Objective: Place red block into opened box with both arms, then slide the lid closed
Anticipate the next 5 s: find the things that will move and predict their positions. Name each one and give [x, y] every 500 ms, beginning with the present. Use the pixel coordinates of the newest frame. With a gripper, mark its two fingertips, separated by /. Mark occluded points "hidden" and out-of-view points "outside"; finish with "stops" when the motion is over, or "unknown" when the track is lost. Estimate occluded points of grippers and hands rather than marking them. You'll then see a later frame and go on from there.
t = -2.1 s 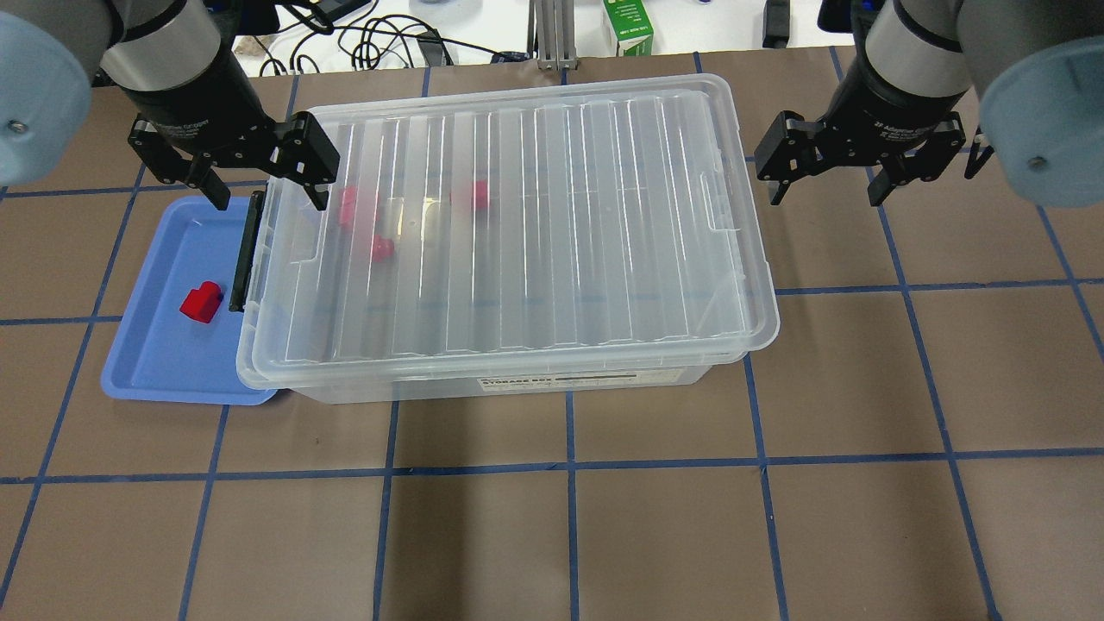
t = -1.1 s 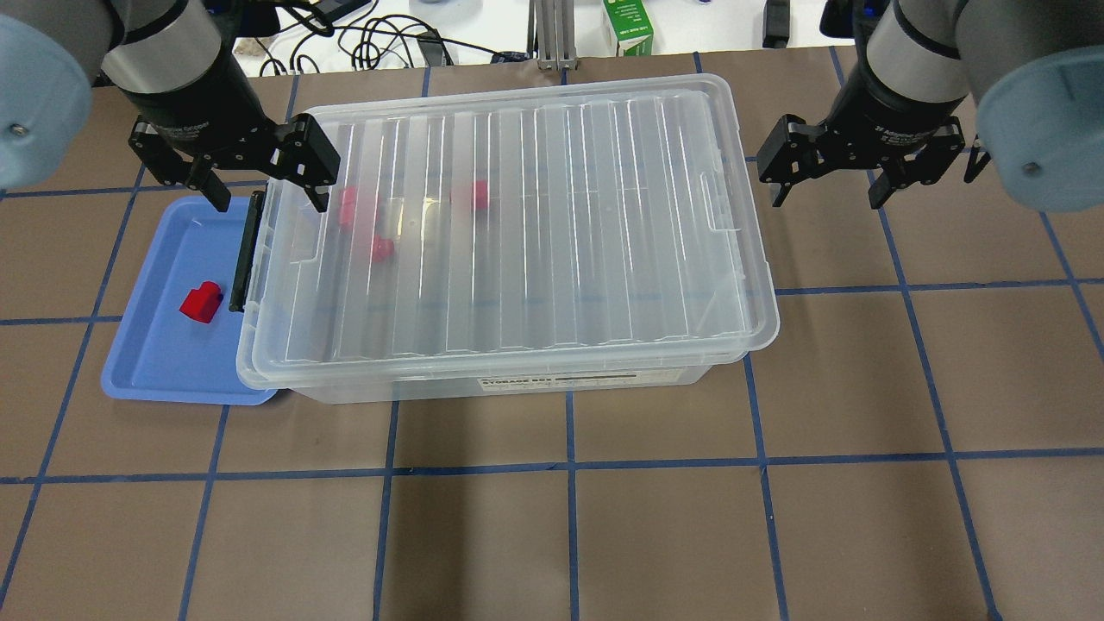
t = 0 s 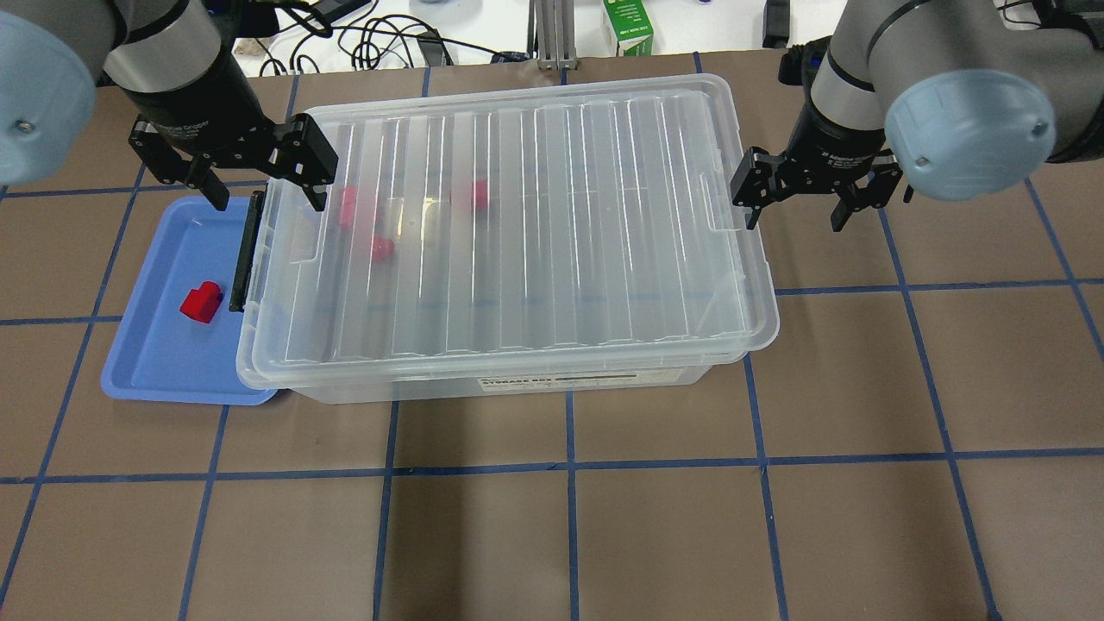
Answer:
red block: [202, 302] [202, 302] [202, 302] [202, 302] [202, 302] [202, 302] [202, 302] [201, 302] [193, 301] [174, 287] [158, 248]
clear plastic box lid: [511, 226] [511, 226] [511, 226] [514, 226] [528, 224] [558, 223] [609, 220] [632, 219] [648, 217] [670, 216] [689, 216]
robot's left gripper: [230, 204]/[319, 204] [201, 203]/[288, 203] [157, 207]/[237, 210] [129, 234]/[197, 242] [136, 259]/[194, 272] [154, 278]/[207, 292] [172, 286]/[222, 300] [184, 295]/[231, 306] [196, 302]/[215, 306] [177, 288]/[196, 292] [158, 243]/[180, 248]
robot's right gripper: [753, 224]/[831, 226] [745, 217]/[820, 219] [743, 221]/[816, 223] [742, 223]/[815, 224] [754, 222]/[828, 221] [795, 213]/[870, 211] [832, 209]/[907, 207] [854, 207]/[930, 207] [868, 207]/[945, 205] [894, 207]/[972, 202] [915, 210]/[995, 201]

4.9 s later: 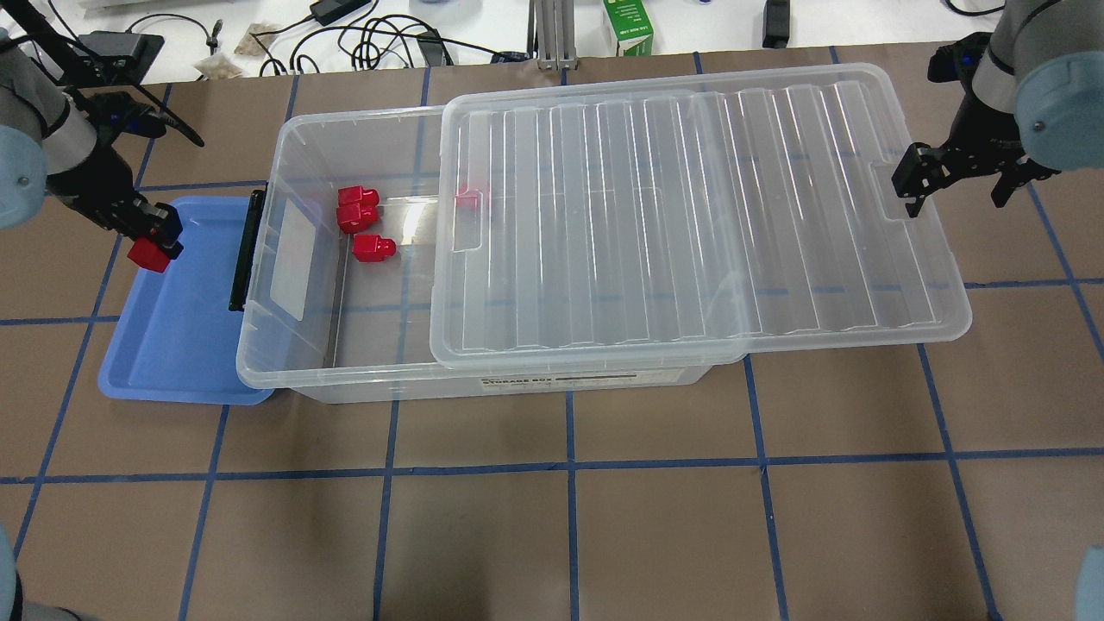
red block: [152, 252] [211, 220] [288, 228] [332, 268] [365, 297] [374, 307] [372, 317] [375, 324] stops
robot's left gripper: [156, 248]/[178, 253] [211, 214]/[236, 220] [286, 226]/[312, 230] [333, 272]/[357, 274] [364, 296]/[386, 297] [372, 305]/[394, 306] [367, 317]/[389, 317] [364, 323]/[392, 323] [342, 305]/[401, 303] [318, 269]/[385, 268] [267, 214]/[346, 213]
robot's right gripper: [914, 210]/[993, 201] [922, 211]/[1002, 202] [914, 204]/[995, 195] [902, 186]/[983, 179] [912, 190]/[995, 182] [915, 191]/[999, 184] [913, 194]/[997, 187] [913, 197]/[997, 190] [914, 198]/[997, 191] [918, 197]/[1002, 189] [951, 203]/[1034, 198]

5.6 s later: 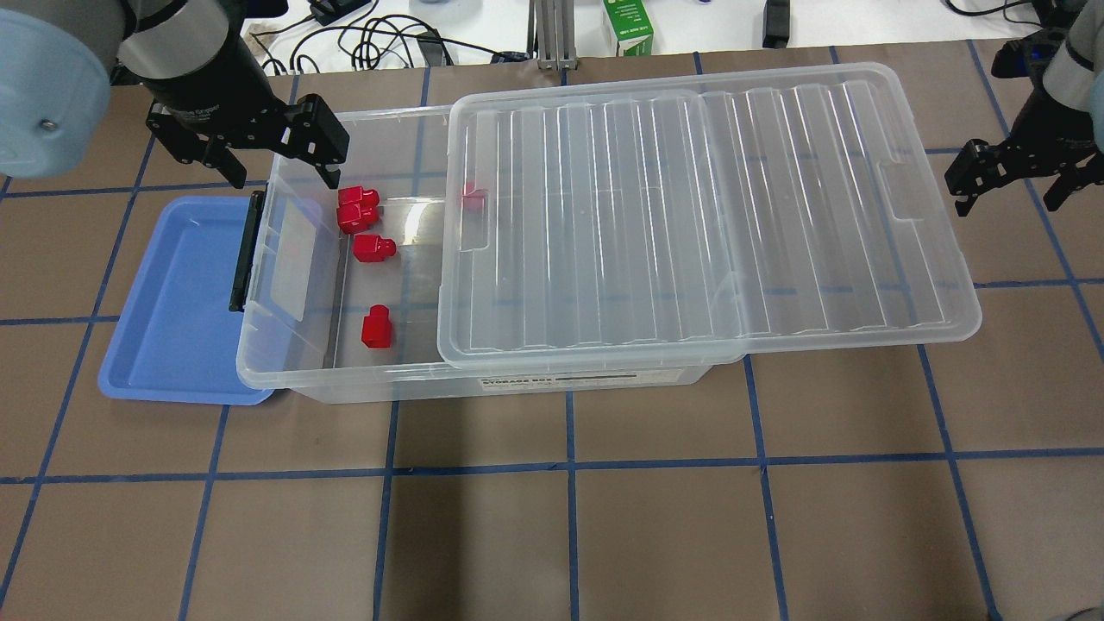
clear plastic box lid: [697, 216] [697, 216] [689, 216] [665, 216] [632, 219] [558, 223] [530, 225] [519, 226] stops
robot's left gripper: [248, 182]/[333, 181] [248, 184]/[333, 184] [248, 188]/[334, 188] [246, 191]/[332, 192] [244, 191]/[330, 192] [243, 191]/[330, 192] [242, 192]/[329, 192] [242, 192]/[329, 192] [242, 192]/[329, 192] [235, 189]/[323, 189] [219, 187]/[310, 187]
robot's right gripper: [963, 209]/[1046, 204] [957, 210]/[1038, 206] [941, 210]/[1020, 208] [909, 205]/[985, 204] [855, 202]/[931, 203] [804, 204]/[880, 207] [772, 208]/[847, 212] [766, 209]/[841, 213] [778, 198]/[857, 201] [797, 178]/[881, 182] [759, 180]/[845, 184]

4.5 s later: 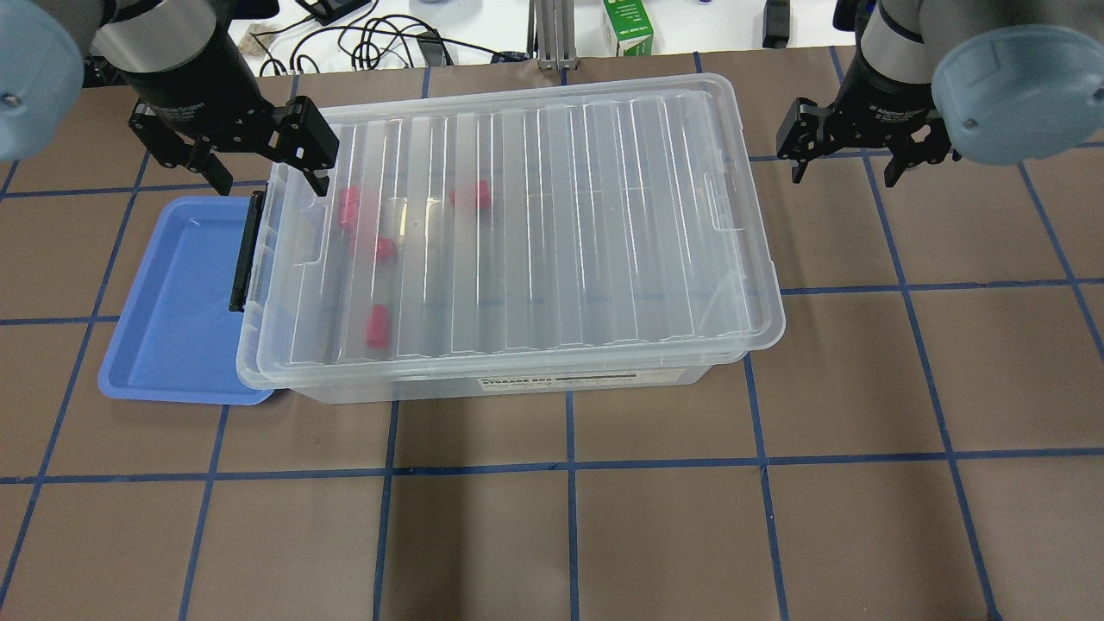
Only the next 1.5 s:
robot's right gripper: [798, 177]/[882, 181] [755, 181]/[841, 184] [746, 201]/[833, 203] [762, 197]/[853, 200]

